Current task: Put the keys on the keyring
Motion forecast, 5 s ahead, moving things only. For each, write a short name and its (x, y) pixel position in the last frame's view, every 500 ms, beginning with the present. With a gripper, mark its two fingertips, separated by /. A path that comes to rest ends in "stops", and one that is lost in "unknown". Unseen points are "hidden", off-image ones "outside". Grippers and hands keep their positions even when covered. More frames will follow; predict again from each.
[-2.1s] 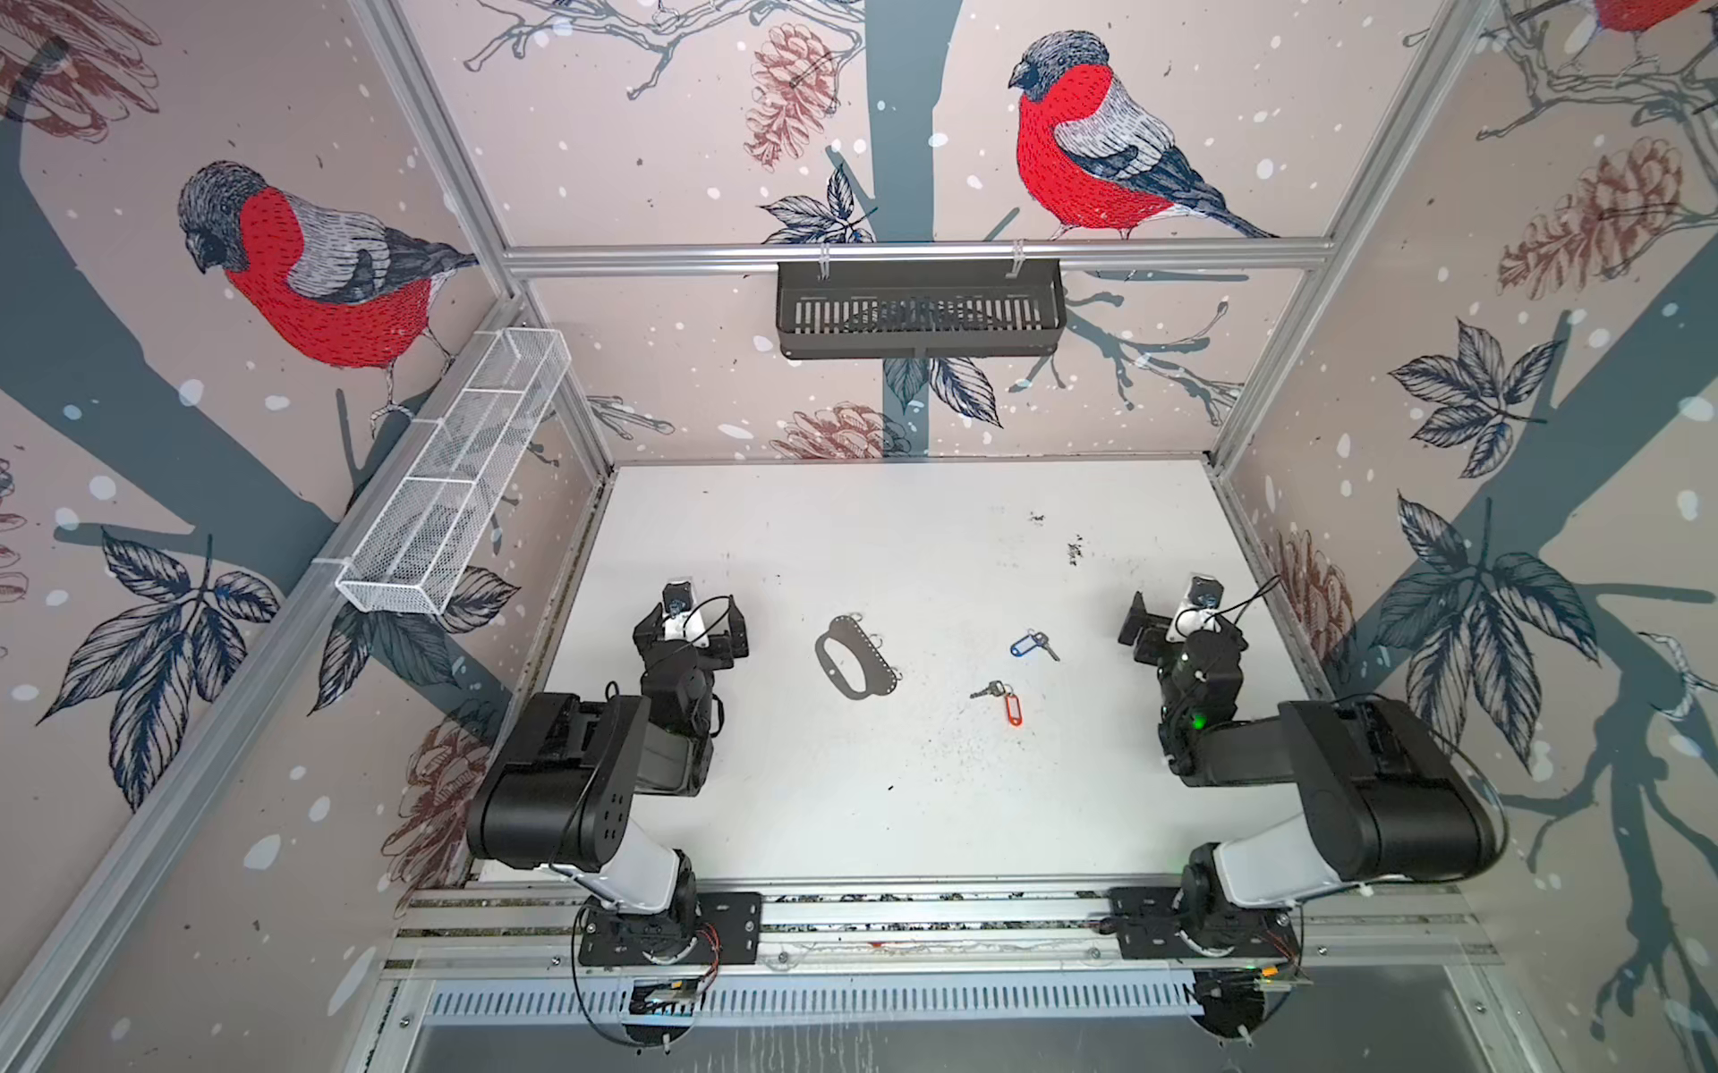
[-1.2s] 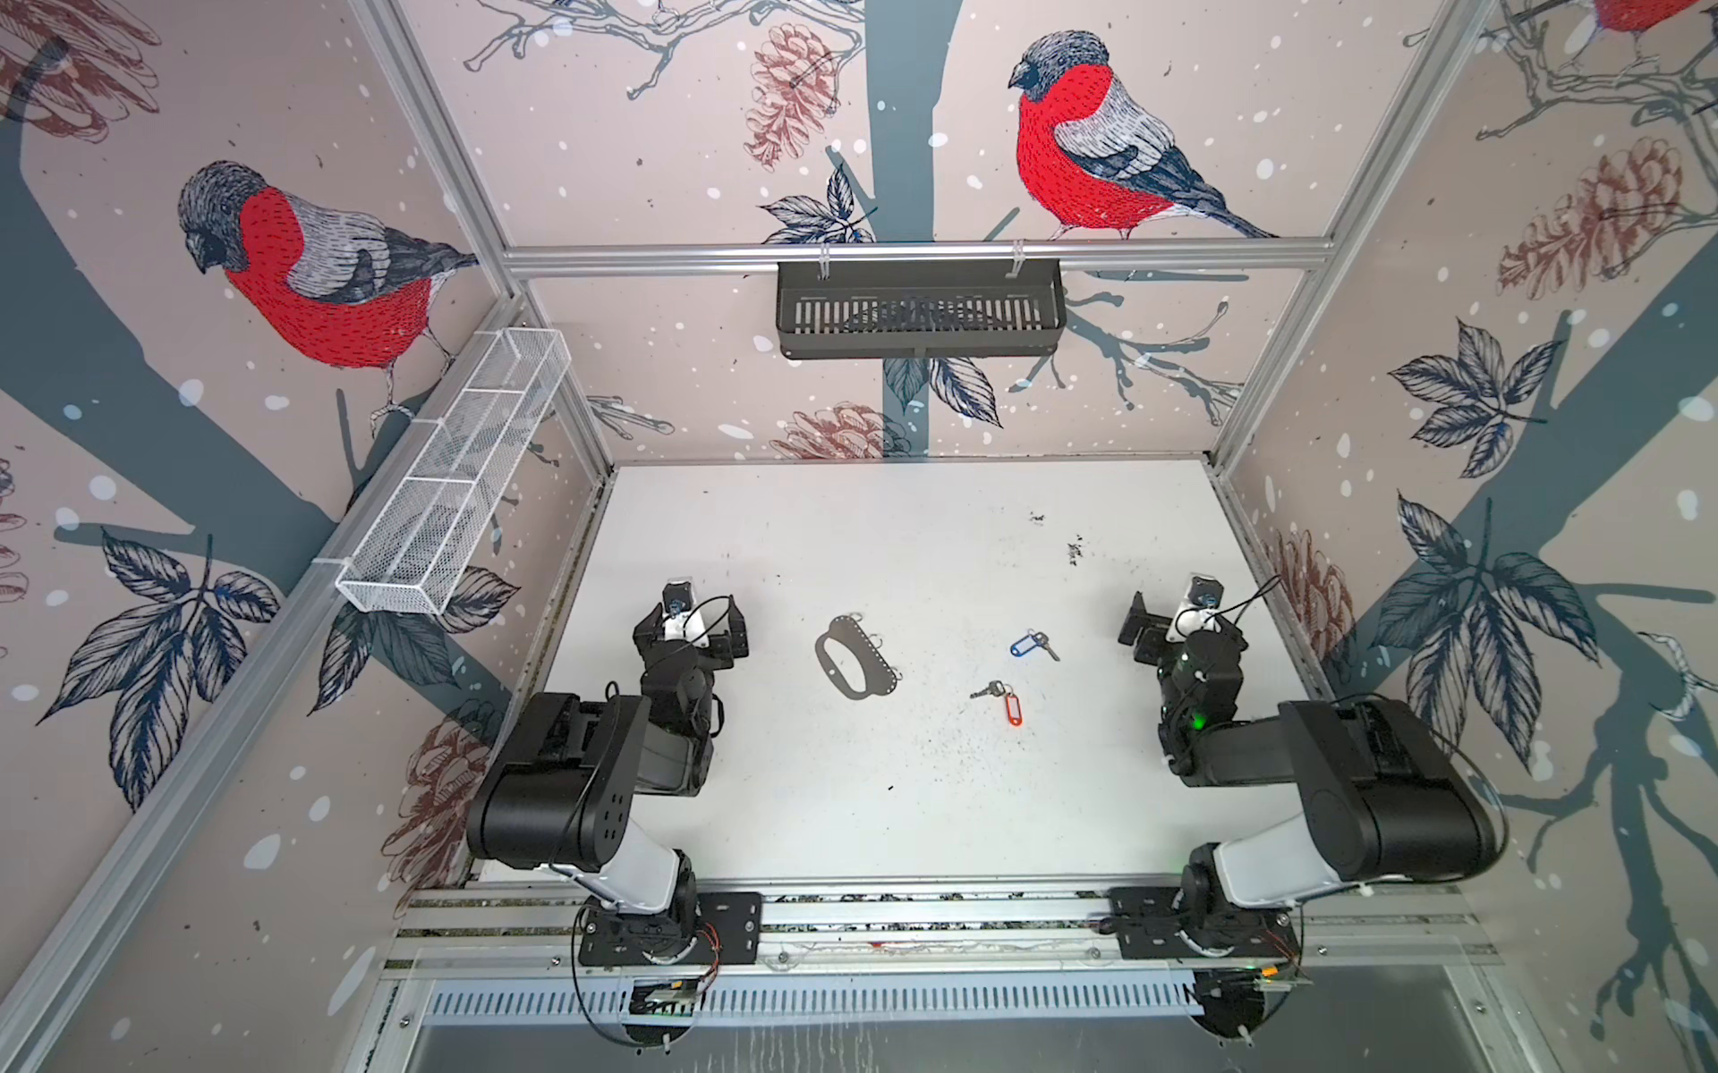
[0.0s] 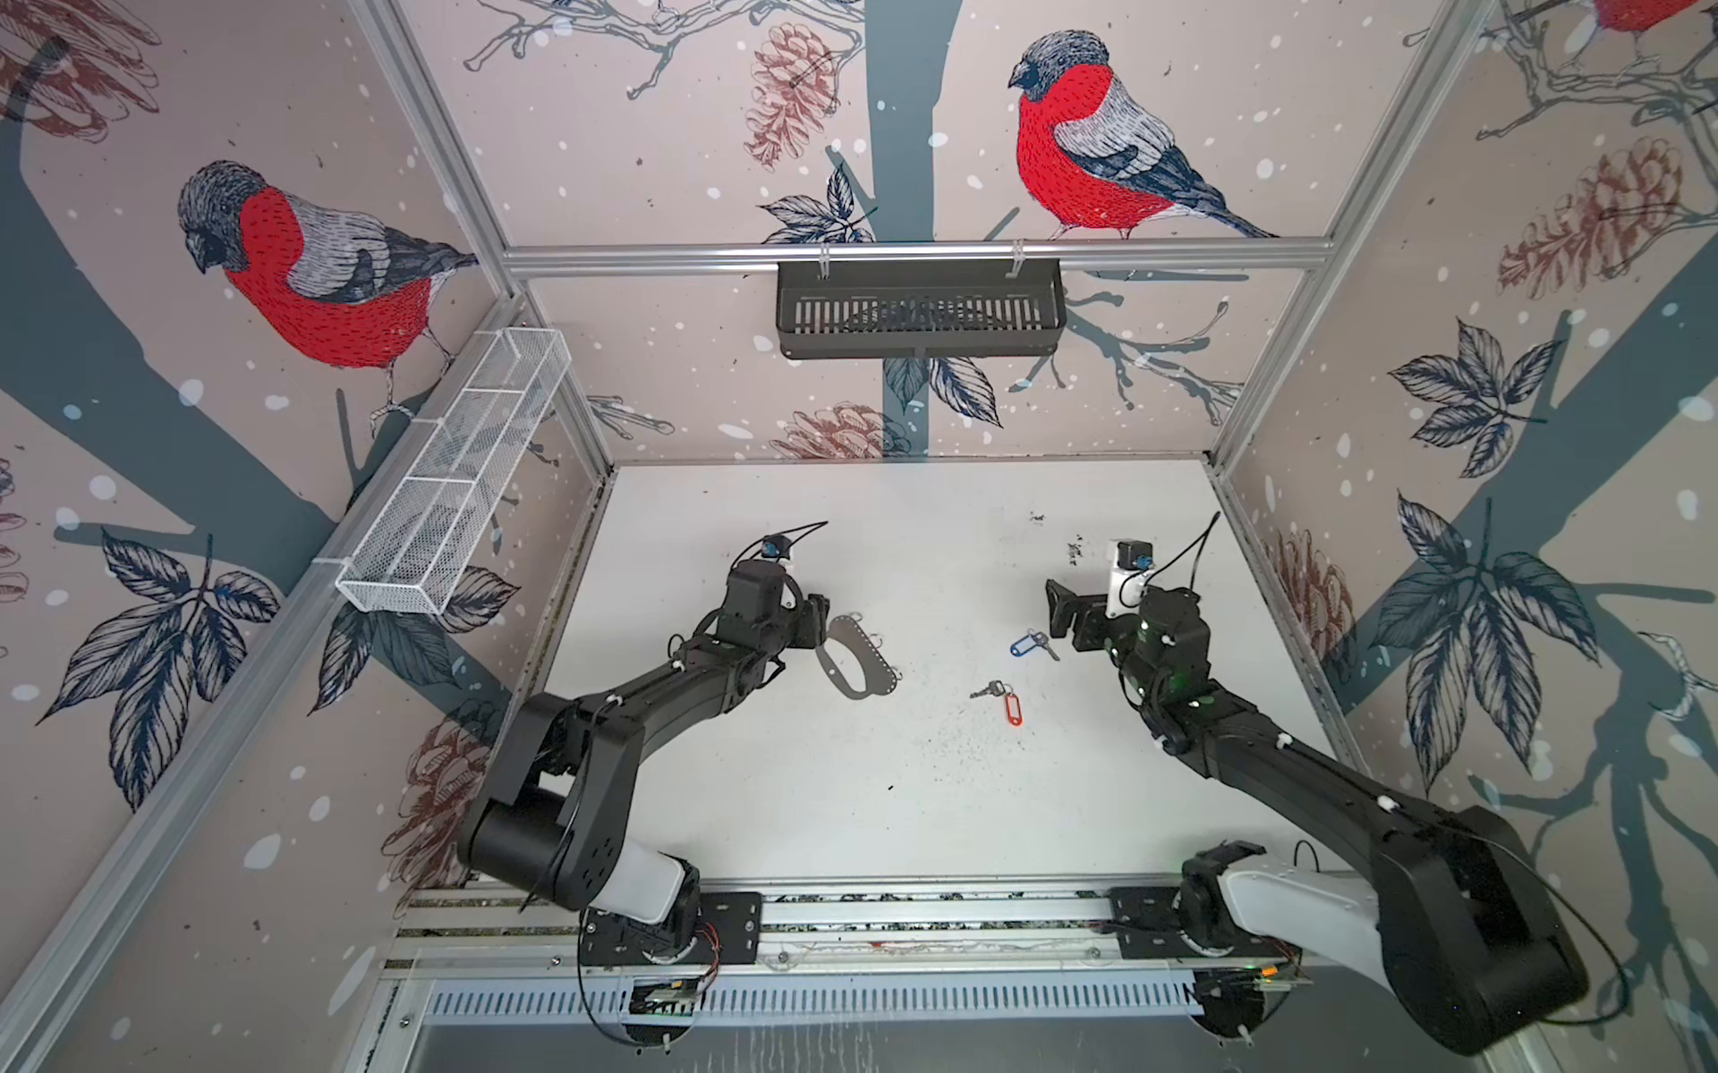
robot's left gripper: (794, 603)/(830, 604) (834, 612)/(861, 620) (846, 607)/(868, 616) stops

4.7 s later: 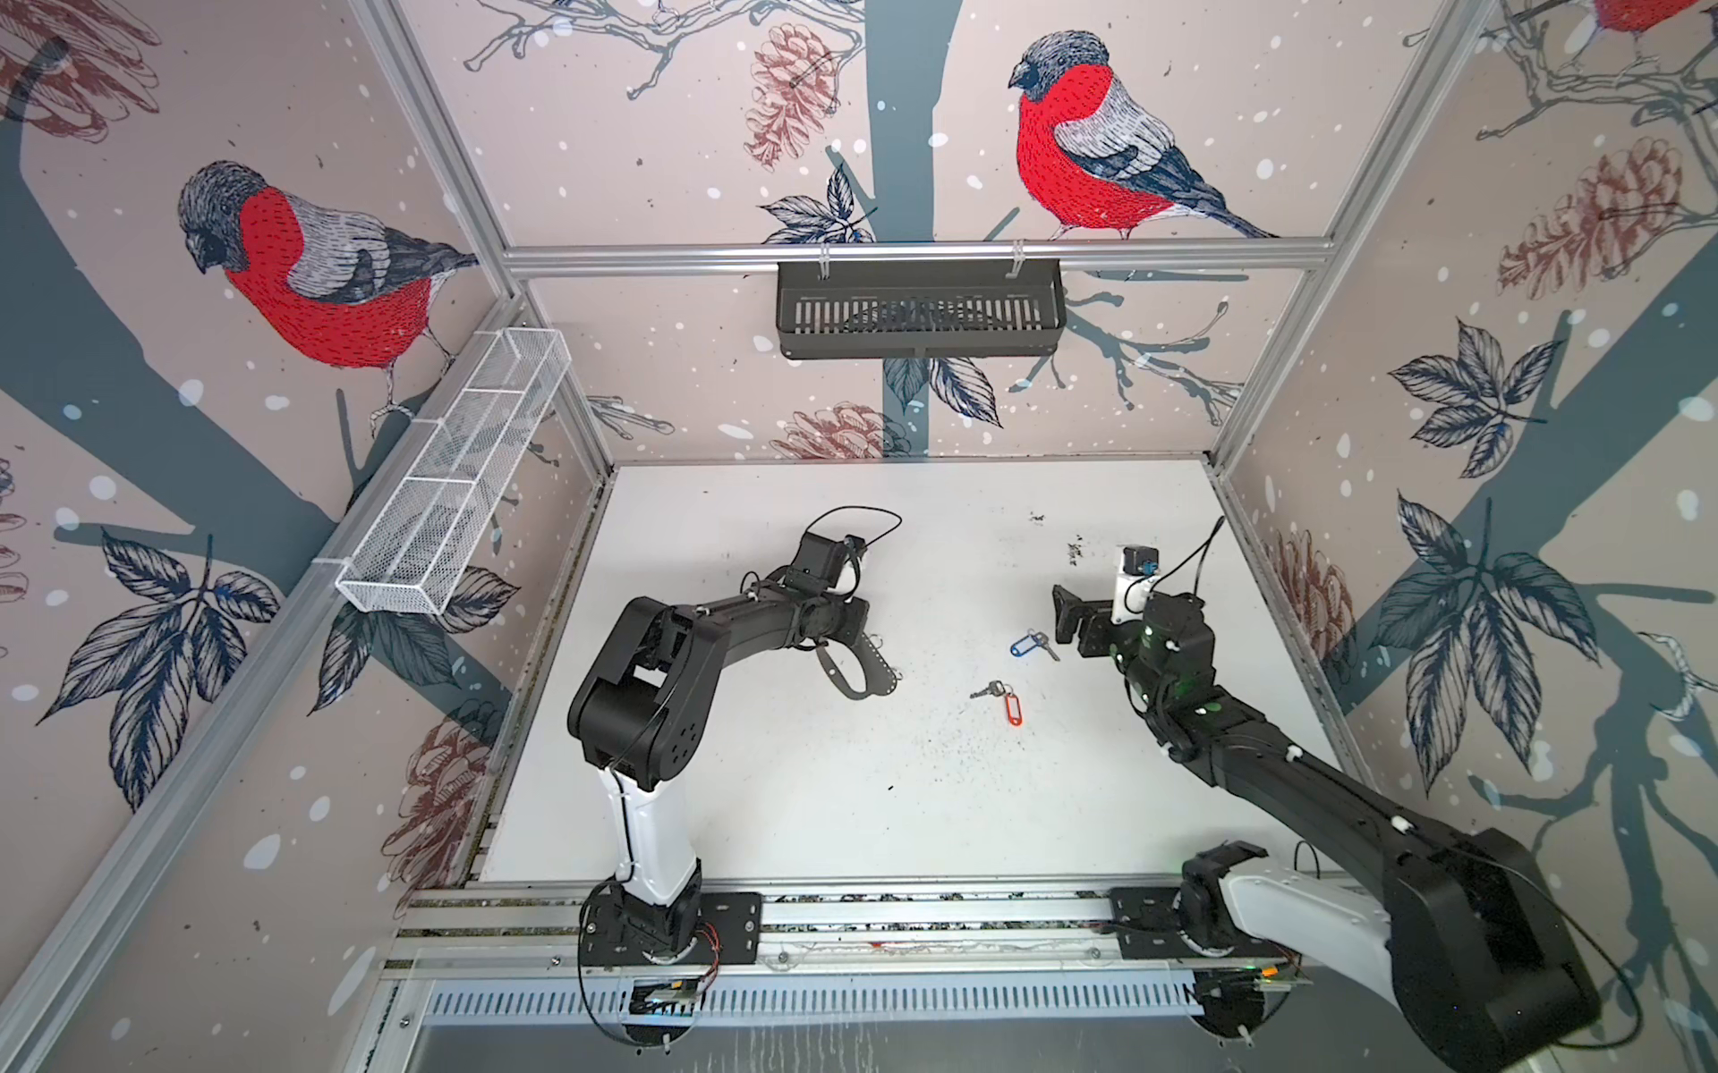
grey metal keyring plate: (856, 657) (856, 657) (888, 646) (921, 636) (930, 656) (939, 676) (946, 685) (954, 685) (972, 657) (966, 630) (950, 638)
robot's left gripper: (853, 616)/(858, 618) (857, 615)/(858, 615) (892, 585)/(893, 585) (932, 578)/(932, 579) (950, 617)/(950, 618) (951, 627)/(951, 628) (953, 631)/(953, 632) (946, 619)/(950, 647) (928, 613)/(934, 635) (950, 602)/(952, 613) (947, 601)/(950, 615)
robot's right gripper: (1057, 590)/(1121, 587) (1057, 590)/(1121, 587) (1011, 595)/(1064, 573) (954, 623)/(979, 582) (955, 637)/(967, 604) (955, 635)/(959, 620) (954, 635)/(955, 630) (960, 636)/(961, 634) (979, 613)/(979, 611) (978, 602)/(978, 600) (962, 602)/(962, 601)

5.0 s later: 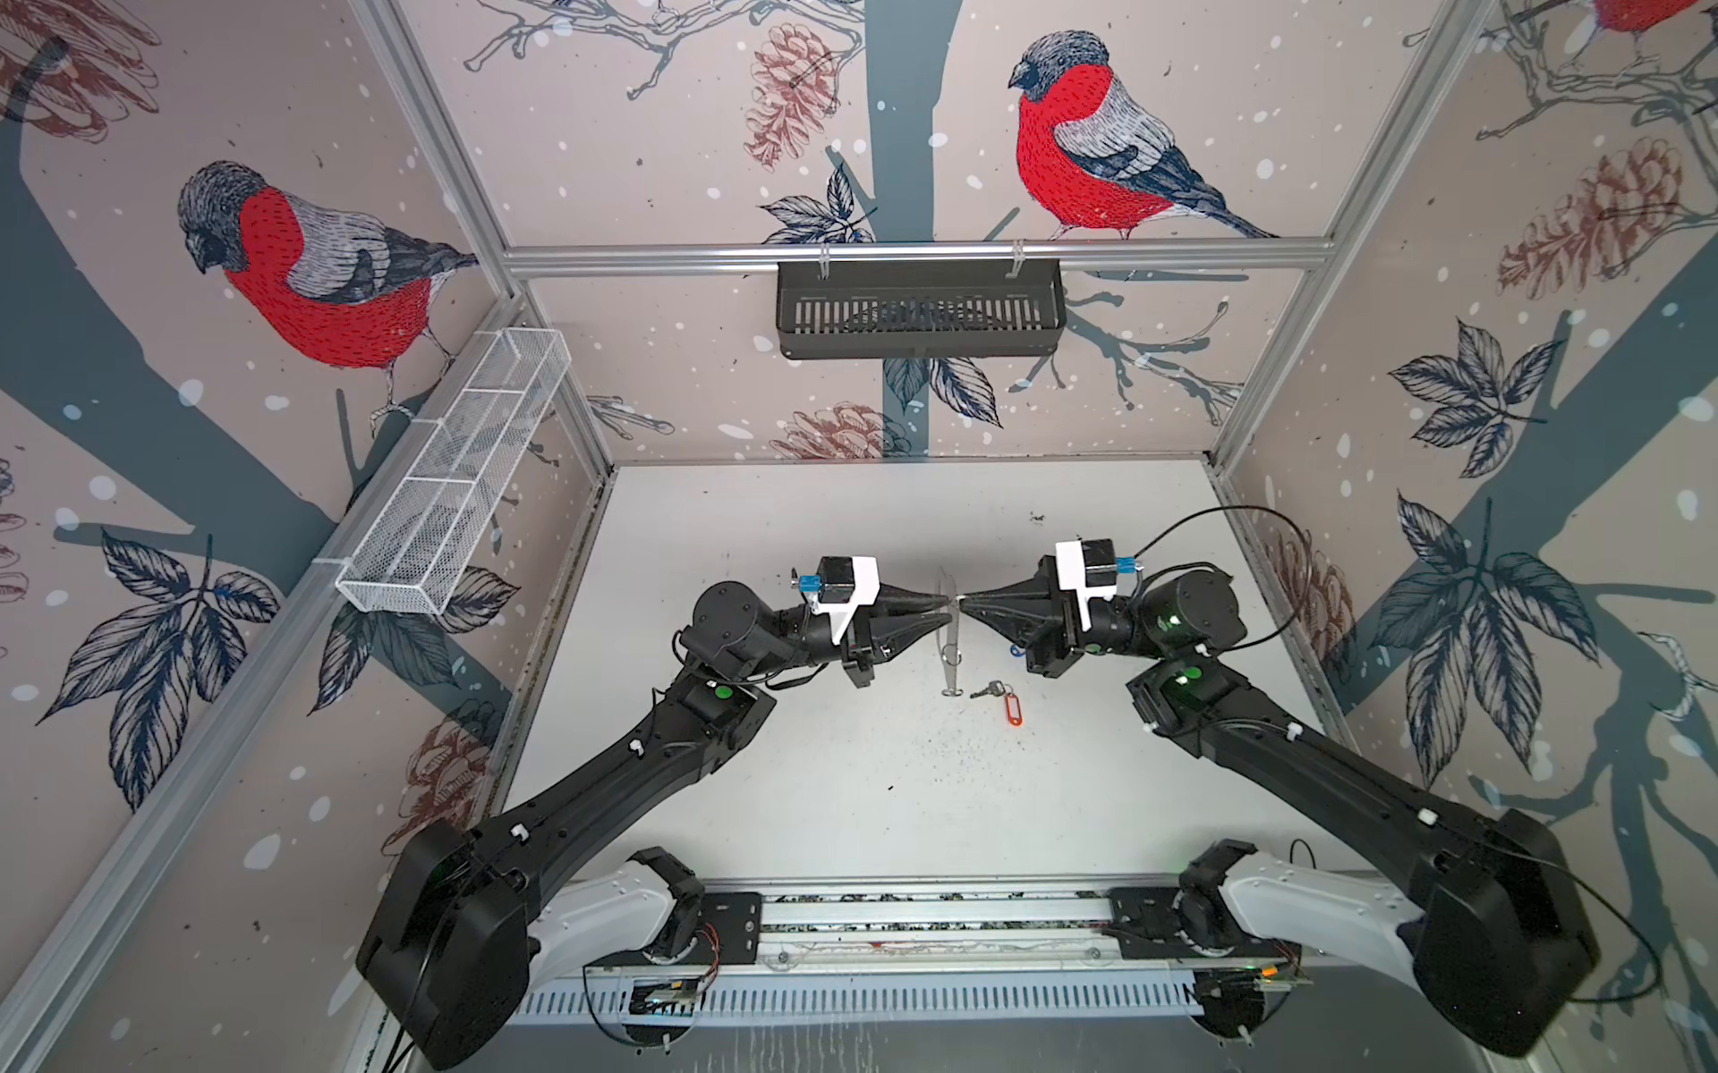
grey metal keyring plate: (950, 638) (950, 633) (948, 622) (948, 628) (945, 641) (961, 650) (973, 658) (974, 647) (976, 624) (972, 611) (972, 609)
robot's right gripper: (962, 602)/(962, 601) (953, 603)/(953, 601) (950, 601)/(950, 599) (949, 602)/(949, 588) (949, 595)/(949, 588) (950, 607)/(950, 606) (944, 610)/(944, 609) (939, 609)/(939, 608) stops

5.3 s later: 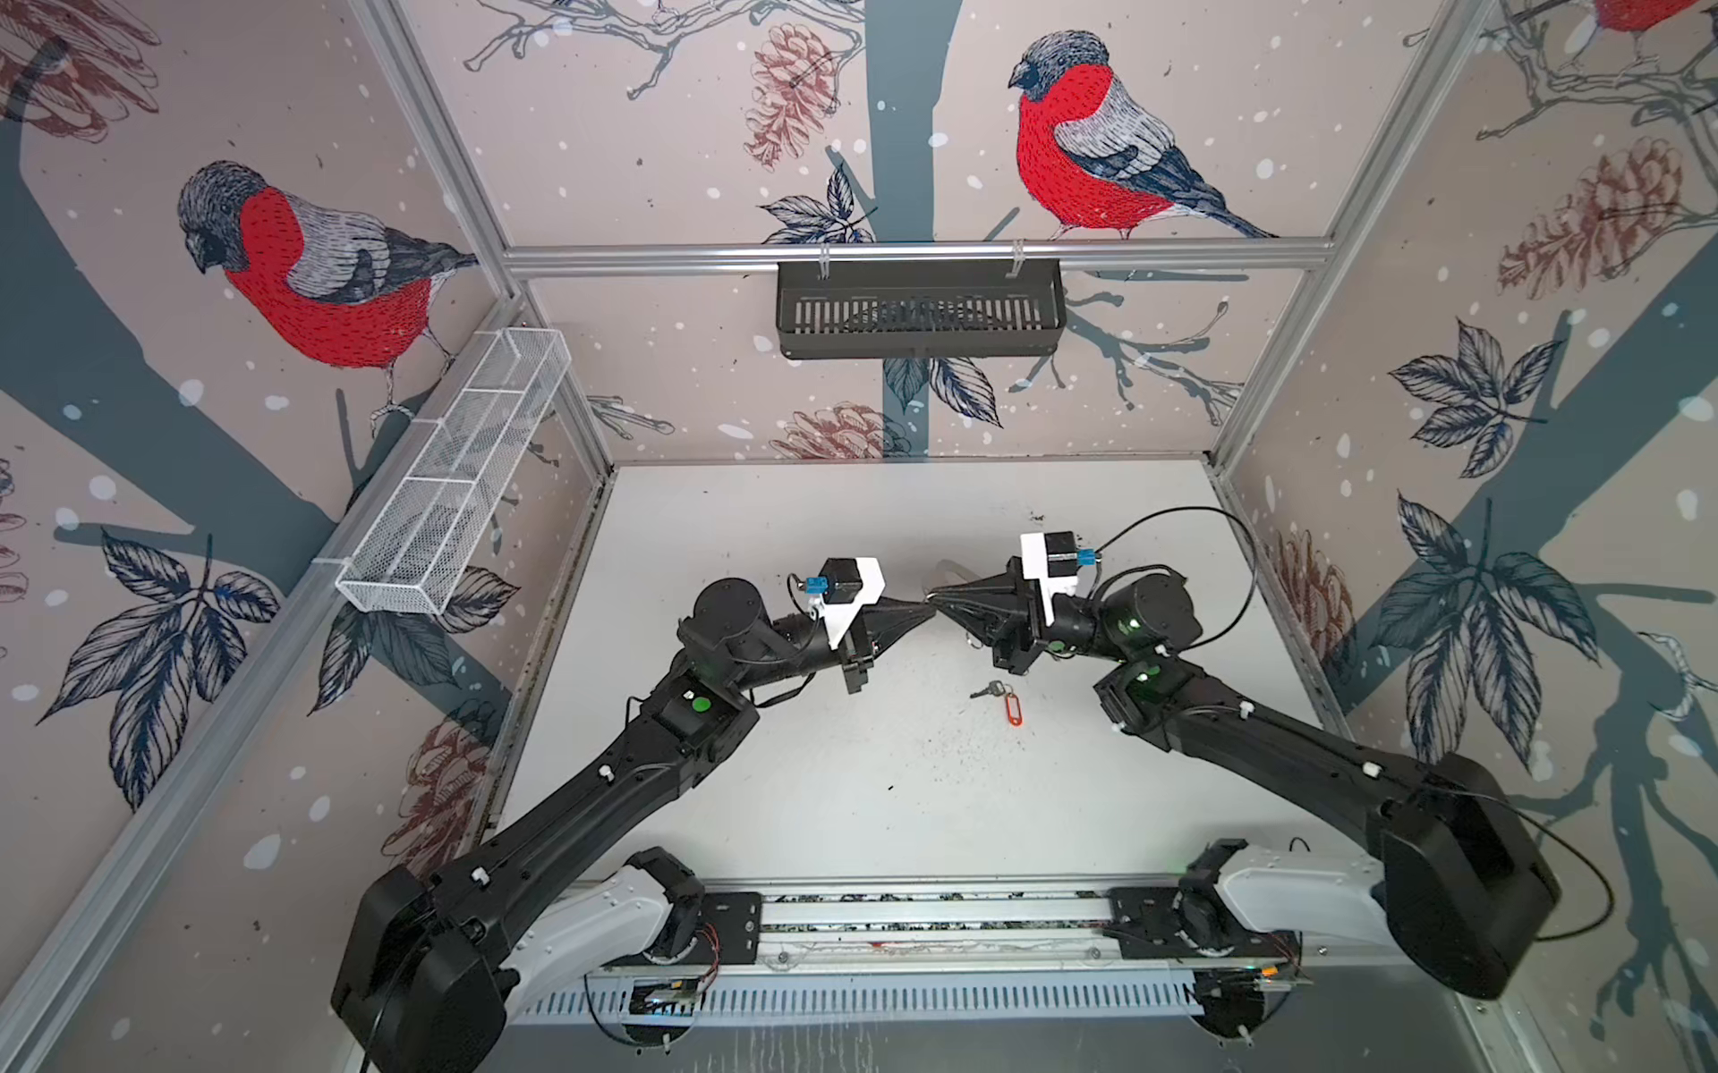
grey metal keyring plate: (974, 609) (957, 643) (915, 602) (918, 598) (933, 649) (940, 666) (941, 652) (935, 649) (944, 632) stops
robot's right gripper: (930, 603)/(930, 598) (928, 620)/(929, 599) (947, 619)/(951, 589) (963, 606)/(972, 580) (946, 609)/(951, 588) (932, 625)/(934, 609) (931, 621)/(932, 616) (938, 614)/(938, 614) (952, 593)/(952, 593) (945, 595)/(945, 594) (939, 598)/(938, 597)

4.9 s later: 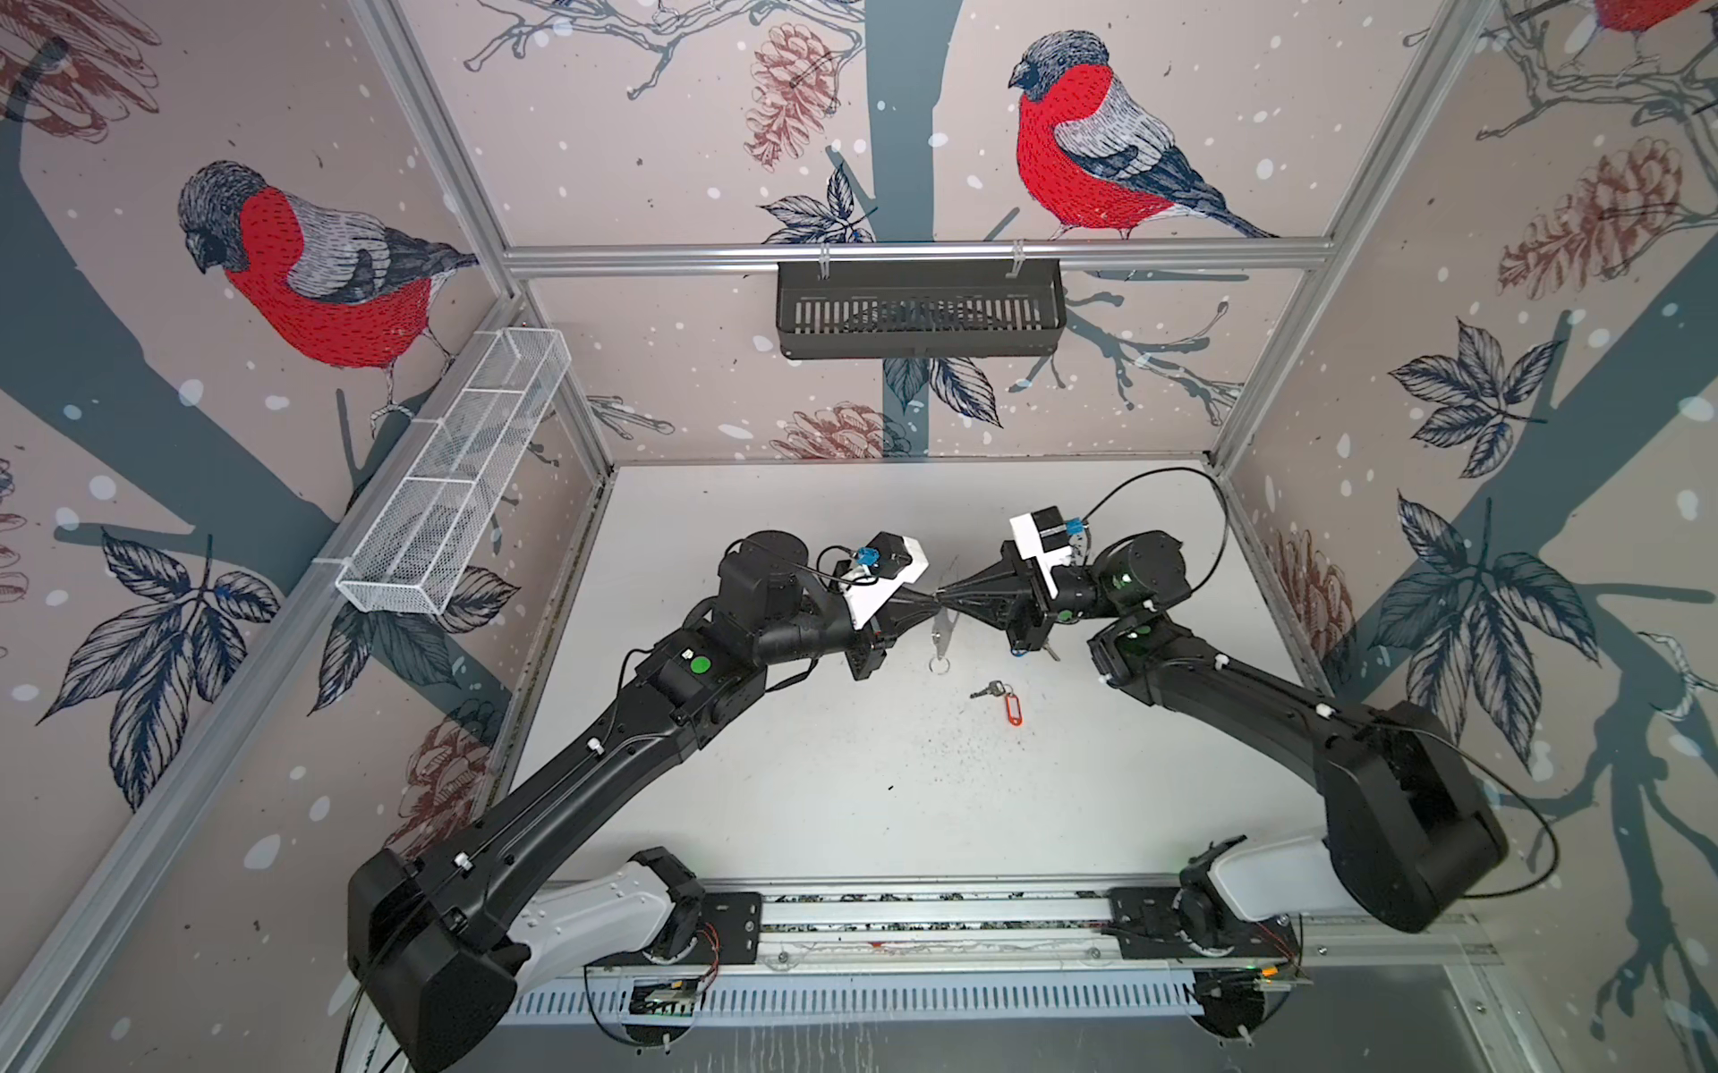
grey metal keyring plate: (942, 625) (945, 638) (945, 636) (945, 641) (945, 639) (935, 640) (916, 631) (914, 628) (905, 618) stops
robot's left gripper: (937, 604)/(939, 609) (935, 601)/(940, 611) (919, 615)/(922, 623) (926, 604)/(932, 615) (926, 607)/(928, 612) (924, 608)/(924, 609) (922, 594)/(923, 595) (912, 584)/(912, 585) (901, 582)/(901, 583) stops
robot's right gripper: (939, 598)/(938, 597) (938, 598)/(938, 597) (939, 597)/(939, 596) (933, 603)/(932, 602) (929, 604)/(929, 603) (930, 603)/(929, 602) (935, 613)/(931, 594) (942, 599)/(942, 576) (941, 594)/(949, 572) (986, 624)/(1006, 615) (1033, 642)/(1055, 642)

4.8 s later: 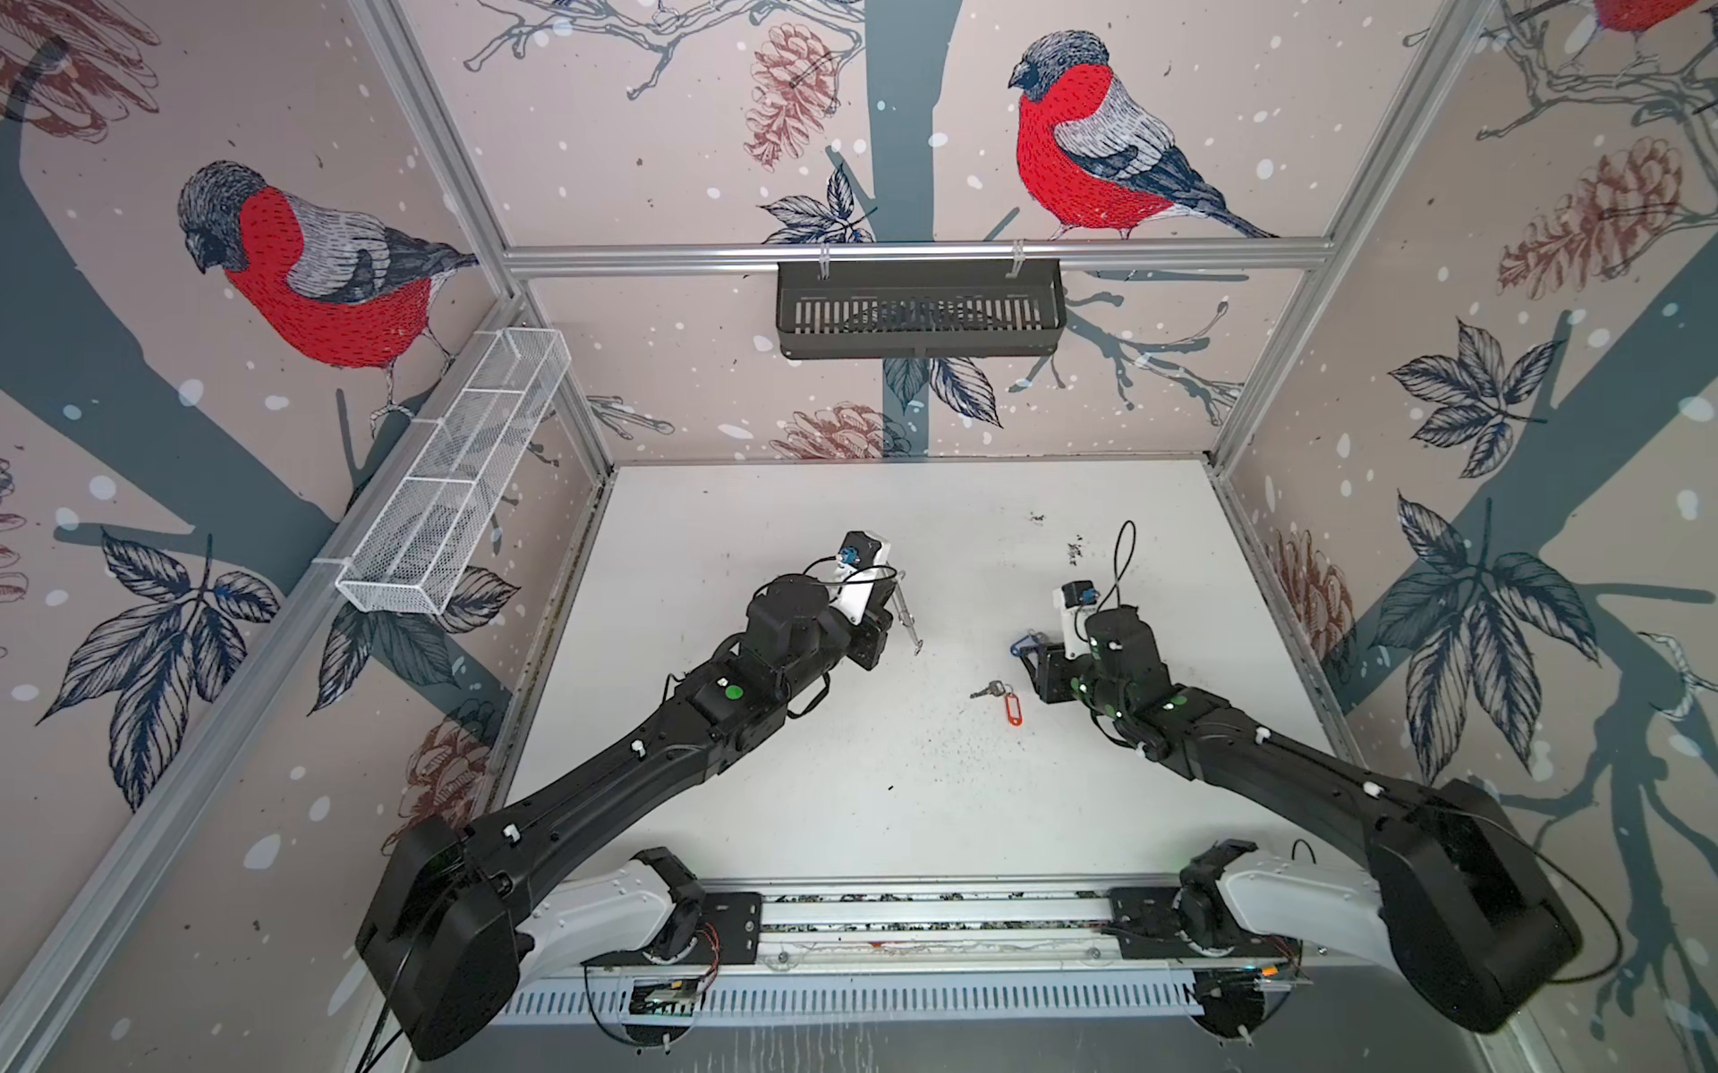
grey metal keyring plate: (905, 609) (907, 606) (907, 602) (907, 602) (912, 608) (925, 617) (942, 623) (956, 629) stops
robot's left gripper: (892, 585)/(893, 586) (896, 578)/(896, 579) (894, 577)/(895, 578) (894, 577)/(895, 577) (895, 577)/(896, 577) (914, 589)/(914, 590) (941, 598)/(941, 598) (948, 597)/(949, 598) stops
robot's right gripper: (1022, 653)/(1045, 650) (1030, 633)/(1052, 634) (1021, 632)/(1038, 631) (1032, 631)/(1033, 631) (1030, 606)/(1031, 606) (998, 597)/(999, 597) (974, 601)/(974, 600) (964, 598)/(964, 598) stops

